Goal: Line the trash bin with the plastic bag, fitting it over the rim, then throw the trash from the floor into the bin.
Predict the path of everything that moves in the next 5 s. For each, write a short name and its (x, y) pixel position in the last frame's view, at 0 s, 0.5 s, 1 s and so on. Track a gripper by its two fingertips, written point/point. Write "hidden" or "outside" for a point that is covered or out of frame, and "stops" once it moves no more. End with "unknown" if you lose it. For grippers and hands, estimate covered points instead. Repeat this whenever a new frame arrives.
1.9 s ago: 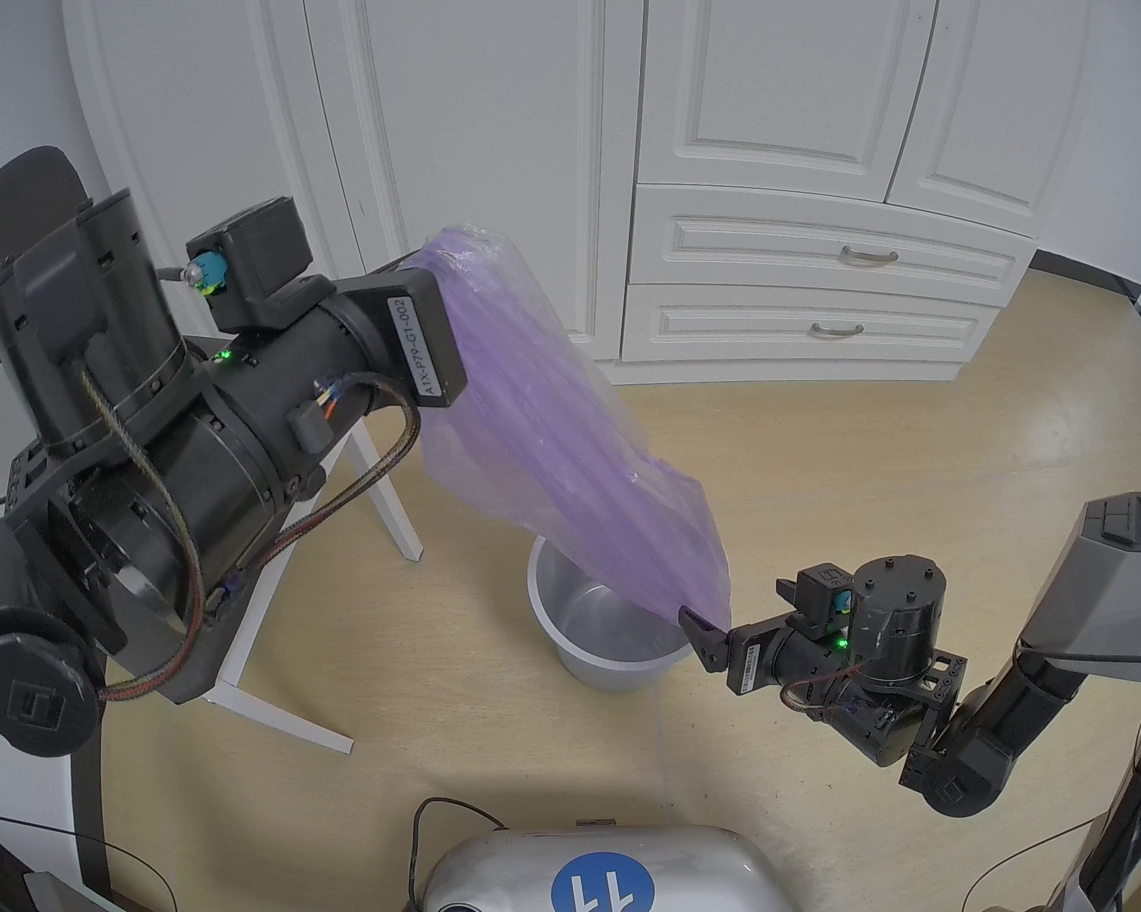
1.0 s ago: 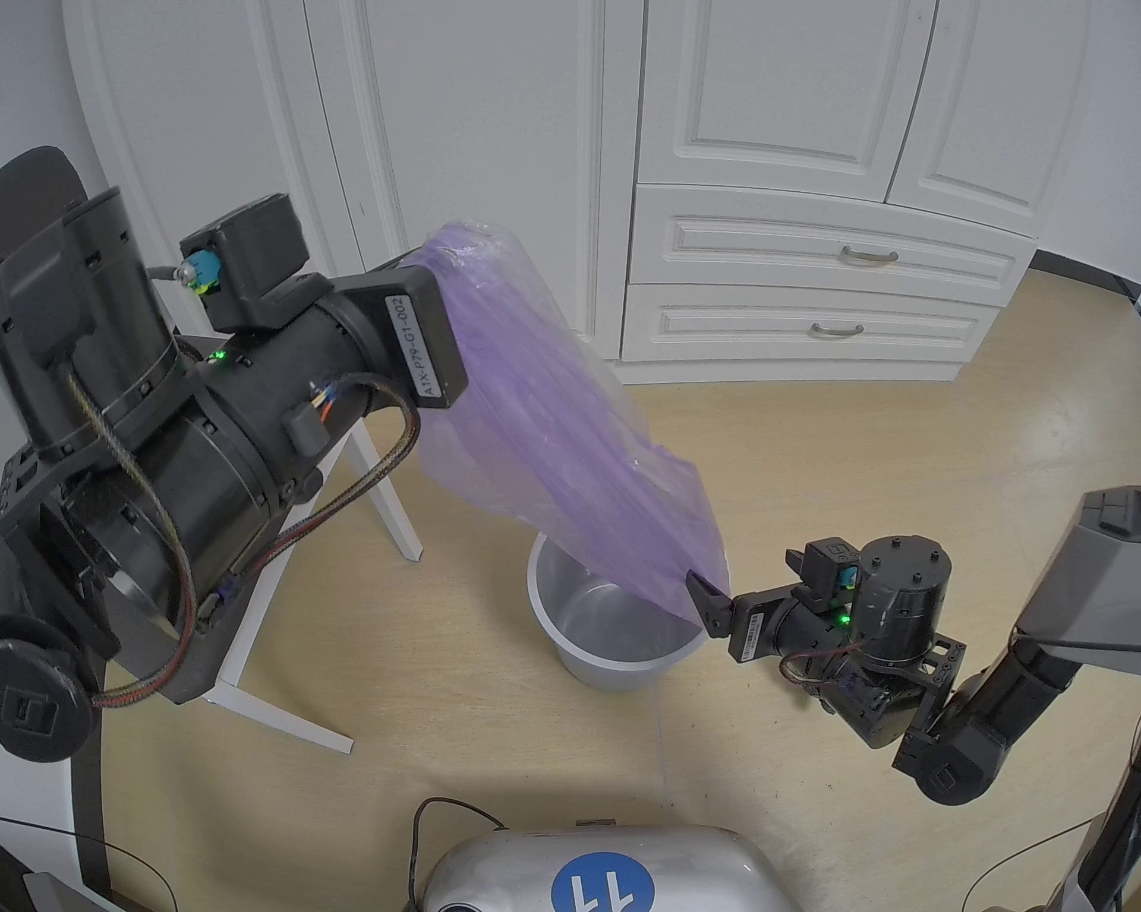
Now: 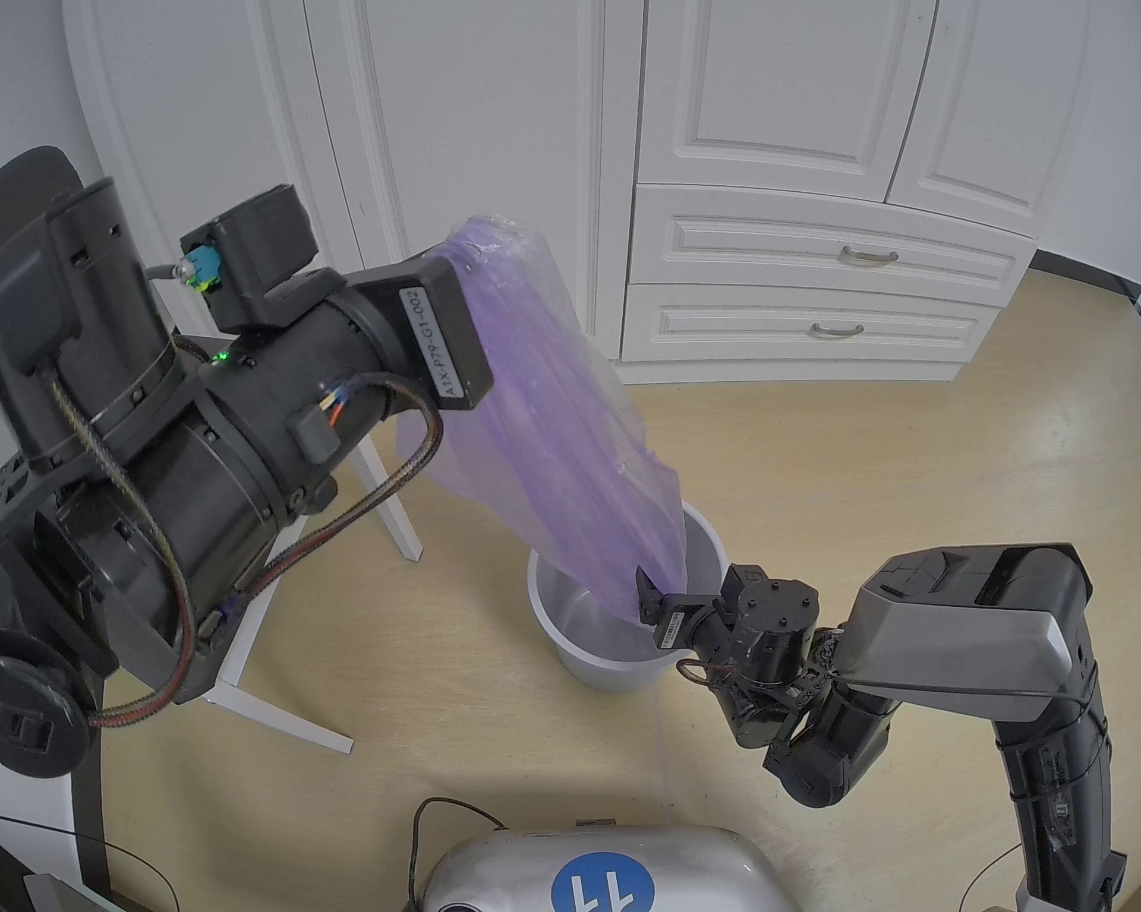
purple plastic bag: (546, 424) (546, 430) (546, 436) (572, 474) (640, 559) (665, 593) (648, 601) (645, 615) (656, 618) (667, 613) (673, 610)
robot's left gripper: (464, 262)/(472, 261) (453, 255)/(462, 253) (448, 259)/(457, 257) (422, 361)/(430, 360) (469, 533)/(476, 534) (558, 573)/(564, 574) (581, 560)/(587, 560) (583, 574)/(588, 573) (563, 577)/(569, 576) (587, 528)/(593, 528) (586, 558)/(591, 558)
robot's right gripper: (645, 568)/(731, 569) (647, 561)/(725, 575) (666, 564)/(680, 568) (707, 552)/(711, 552) (799, 537)/(803, 536) (731, 541)/(735, 540) (675, 550)/(680, 549) (697, 581)/(702, 580) (719, 578)/(723, 577) (728, 567)/(733, 567) (735, 568)/(739, 568)

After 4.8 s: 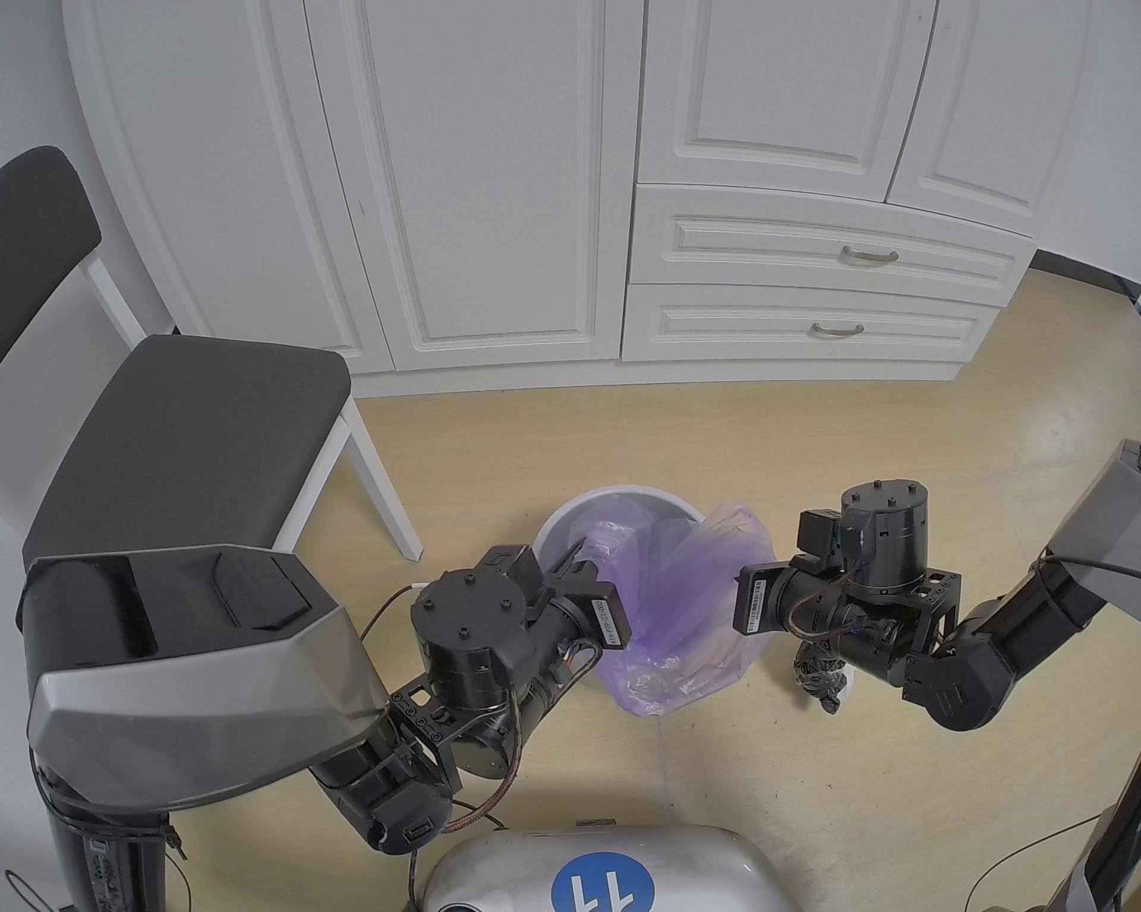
purple plastic bag: (674, 609) (672, 610) (668, 612) (663, 608) (658, 588) (650, 578) (656, 596) (664, 619) (663, 634) (649, 621) (645, 615)
robot's left gripper: (588, 551)/(594, 551) (583, 561)/(588, 561) (577, 559)/(583, 559) (540, 551)/(544, 550) (492, 547)/(497, 544) (470, 523)/(474, 521) (459, 582)/(464, 580) (442, 625)/(447, 623) (460, 635)/(465, 634) (473, 573)/(477, 571) (447, 623)/(452, 622)
robot's right gripper: (734, 566)/(739, 566) (735, 577)/(739, 577) (733, 573)/(737, 572) (737, 551)/(741, 552) (761, 523)/(765, 525) (778, 535)/(782, 537) (806, 565)/(810, 566) (848, 610)/(852, 610) (838, 655)/(842, 654) (779, 580)/(782, 581) (810, 618)/(814, 618)

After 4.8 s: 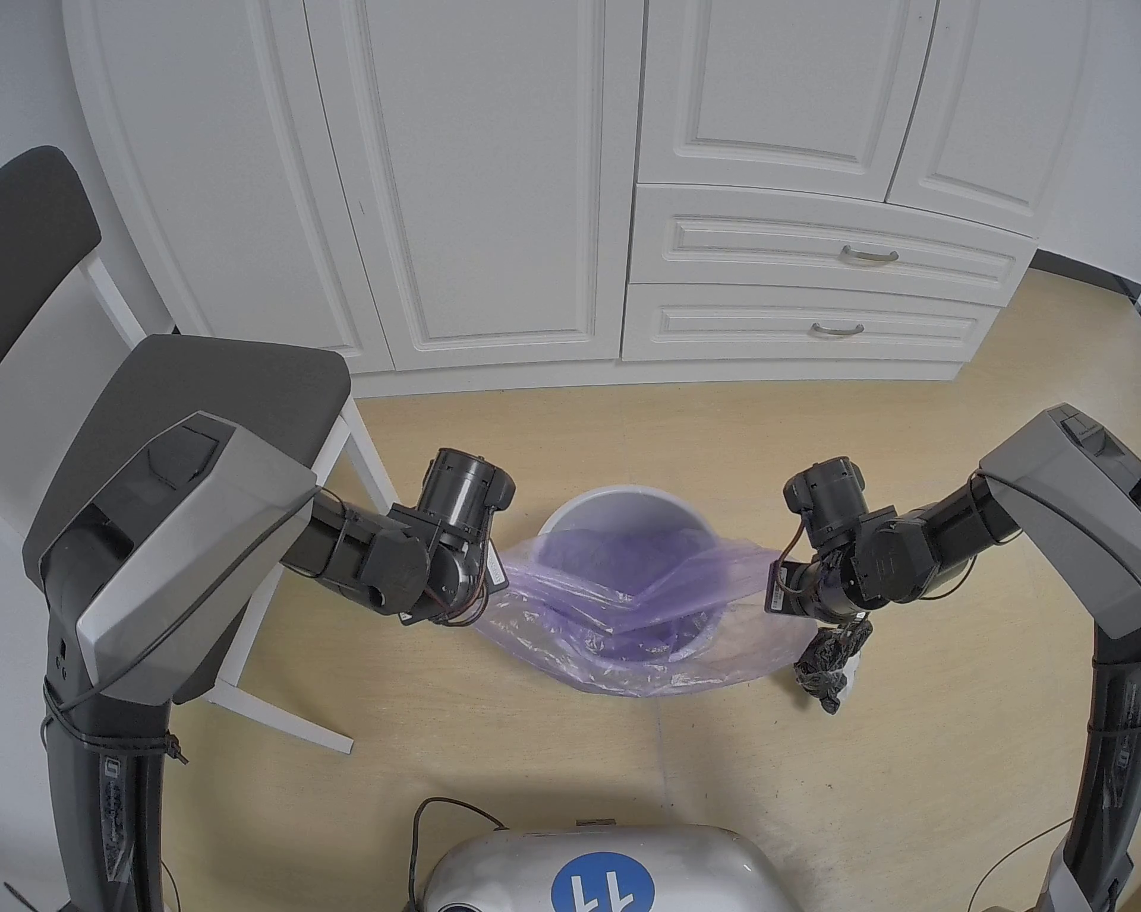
robot's left gripper: (457, 590)/(461, 588) (450, 619)/(455, 618) (464, 609)/(469, 608) (452, 625)/(469, 621) (386, 632)/(484, 630) (370, 617)/(482, 623) (301, 638)/(410, 663) (175, 603)/(259, 616) (93, 551)/(168, 565) (48, 520)/(122, 537) (47, 525)/(122, 544)
robot's right gripper: (795, 600)/(799, 601) (810, 624)/(814, 624) (783, 650)/(854, 634) (834, 628)/(885, 608) (855, 601)/(914, 579) (839, 621)/(905, 594) (841, 633)/(910, 605) (765, 638)/(838, 577) (729, 639)/(786, 561) (742, 633)/(794, 546) (763, 636)/(810, 551)

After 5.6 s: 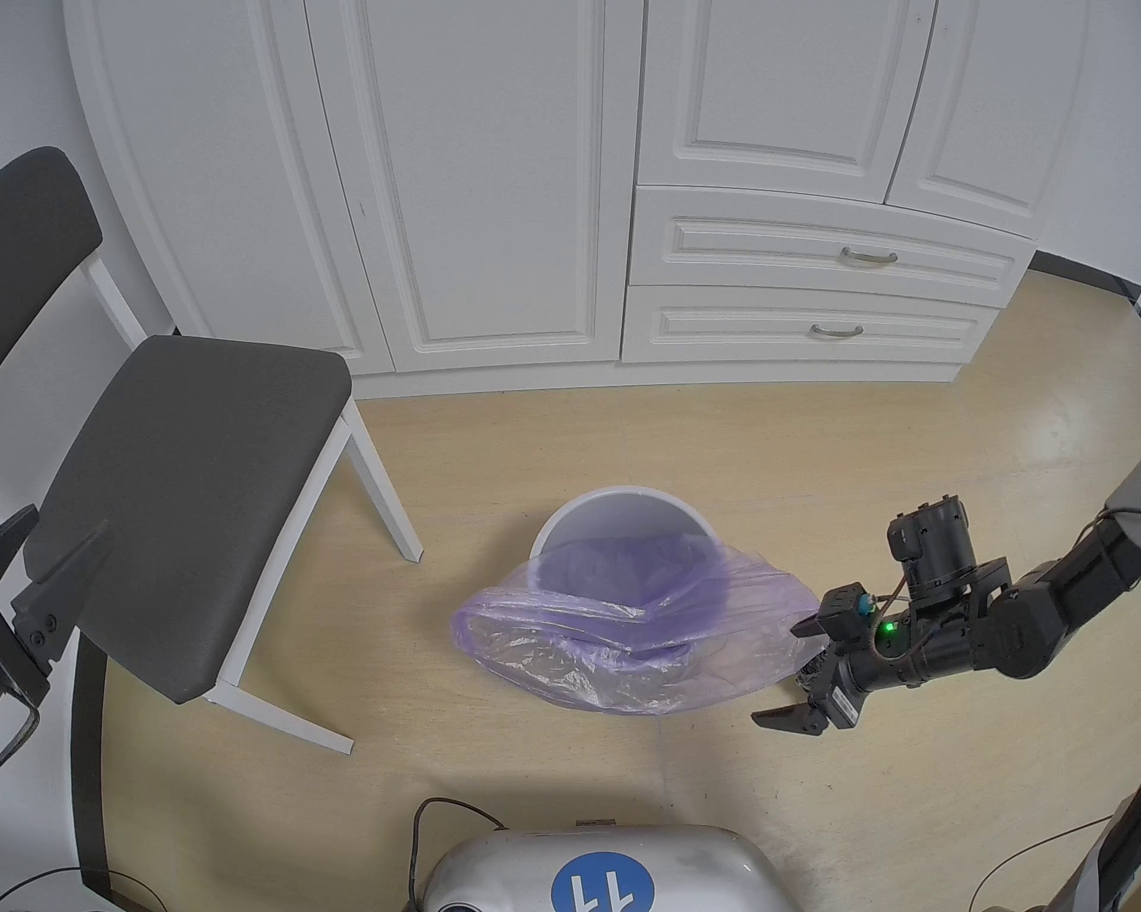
robot's left gripper: (39, 520)/(111, 538) (29, 524)/(109, 553) (35, 537)/(119, 569) stops
robot's right gripper: (757, 716)/(795, 634) (779, 675)/(813, 588) (769, 663)/(805, 577) (758, 685)/(795, 596) (736, 660)/(782, 574) (730, 680)/(773, 599) (730, 669)/(775, 591) (729, 622)/(782, 550) (733, 616)/(788, 546) (737, 644)/(786, 568) (730, 638)/(779, 565)

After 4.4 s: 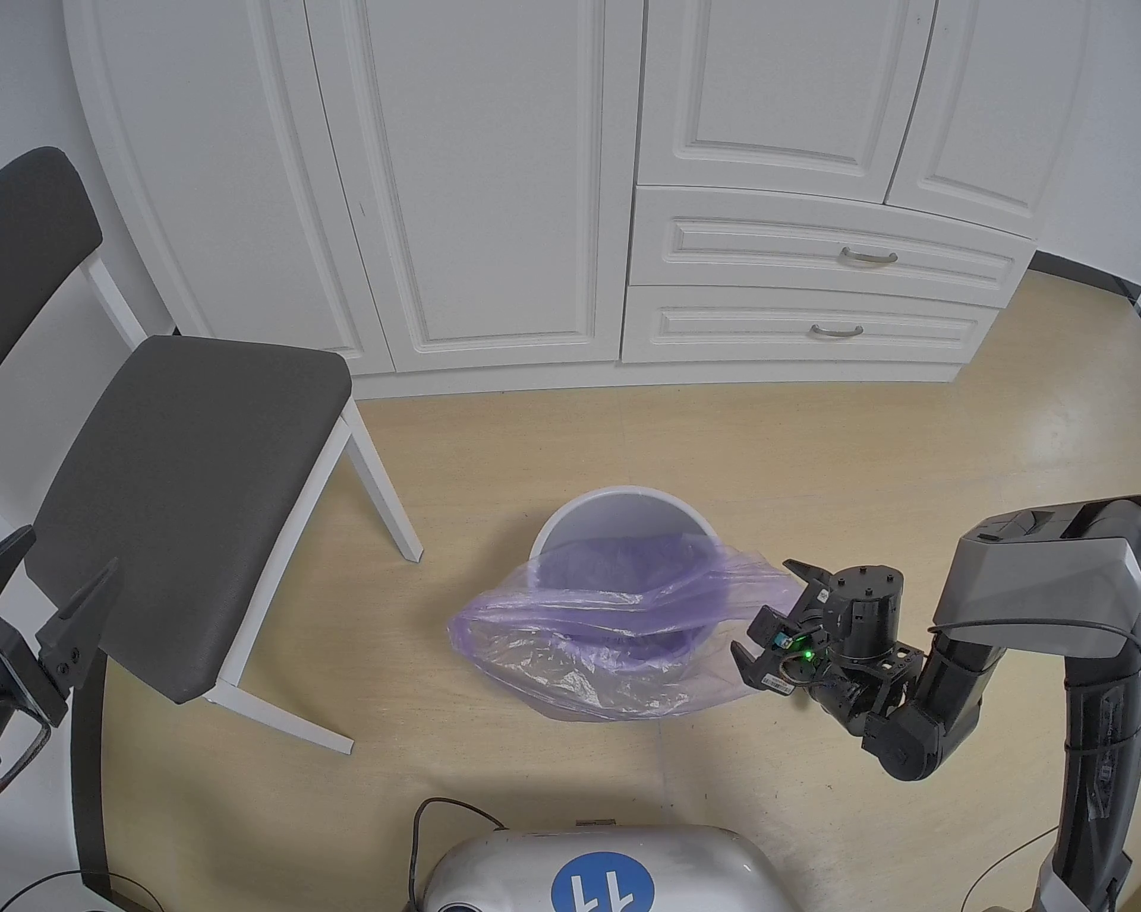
purple plastic bag: (635, 629) (634, 629) (633, 629) (633, 629) (635, 625) (643, 606) (663, 569) (663, 565) (663, 561) stops
robot's right gripper: (737, 643)/(786, 567) (733, 640)/(782, 566) (724, 613)/(779, 542) (716, 614)/(763, 554) (731, 577)/(734, 574) (716, 518)/(720, 516) (703, 430)/(707, 429) (696, 434)/(700, 434) (692, 430)/(696, 431) (674, 436)/(678, 436) (642, 427)/(709, 434)

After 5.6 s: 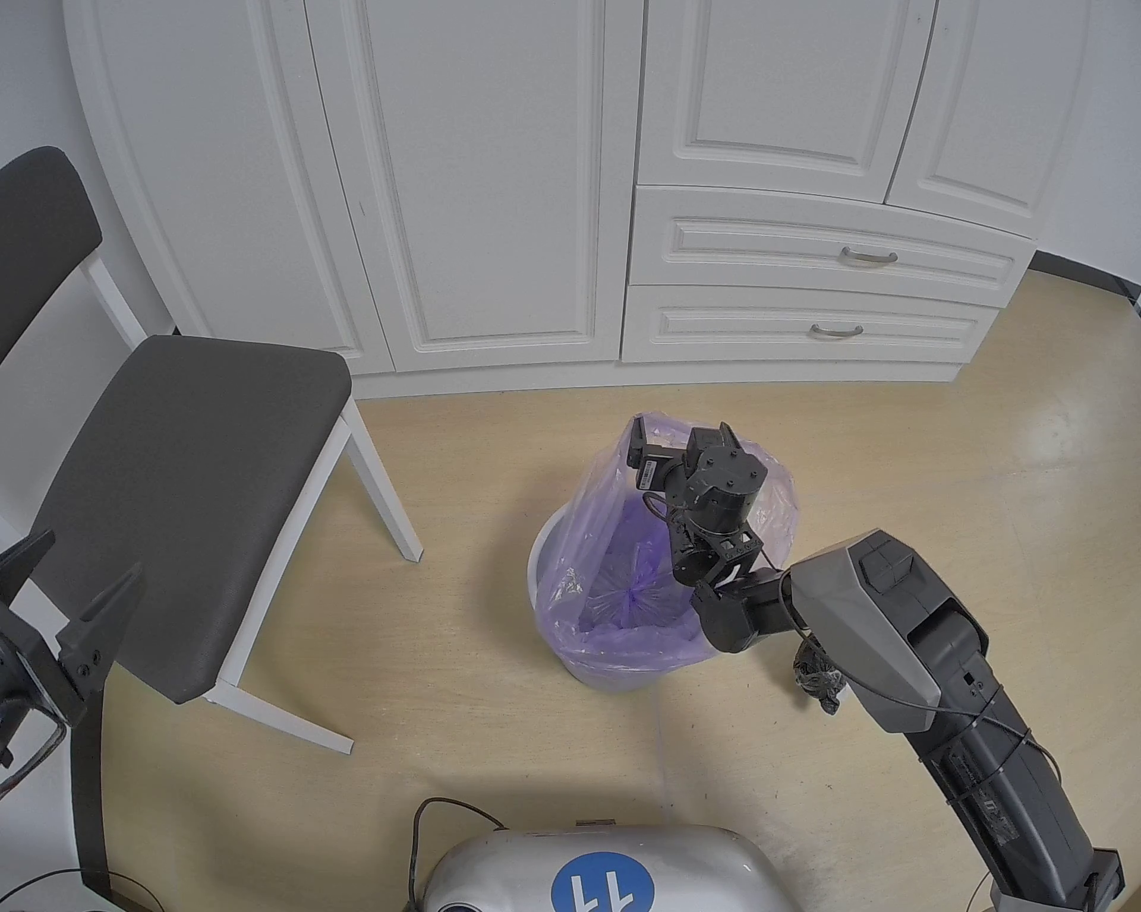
purple plastic bag: (660, 552) (659, 554) (658, 556) (654, 558) (651, 561) (643, 552) (635, 545) (630, 563) (629, 566) (625, 564) (621, 562)
robot's left gripper: (55, 541)/(142, 578) (243, 444)/(360, 464) (495, 499)/(605, 527) (521, 570)/(615, 599) (468, 544)/(553, 564) (430, 513)/(513, 527) (384, 487)/(465, 495) (395, 492)/(476, 501) (399, 489)/(480, 497) (405, 473)/(485, 478) (405, 493)/(479, 496)
robot's right gripper: (642, 418)/(720, 426) (644, 420)/(723, 427) (638, 423)/(715, 439) (644, 402)/(721, 422) (651, 403)/(729, 420) (700, 479)/(774, 465) (741, 475)/(812, 461) (742, 501)/(812, 482) (749, 543)/(815, 505) (757, 501)/(825, 481) (738, 495)/(803, 487)

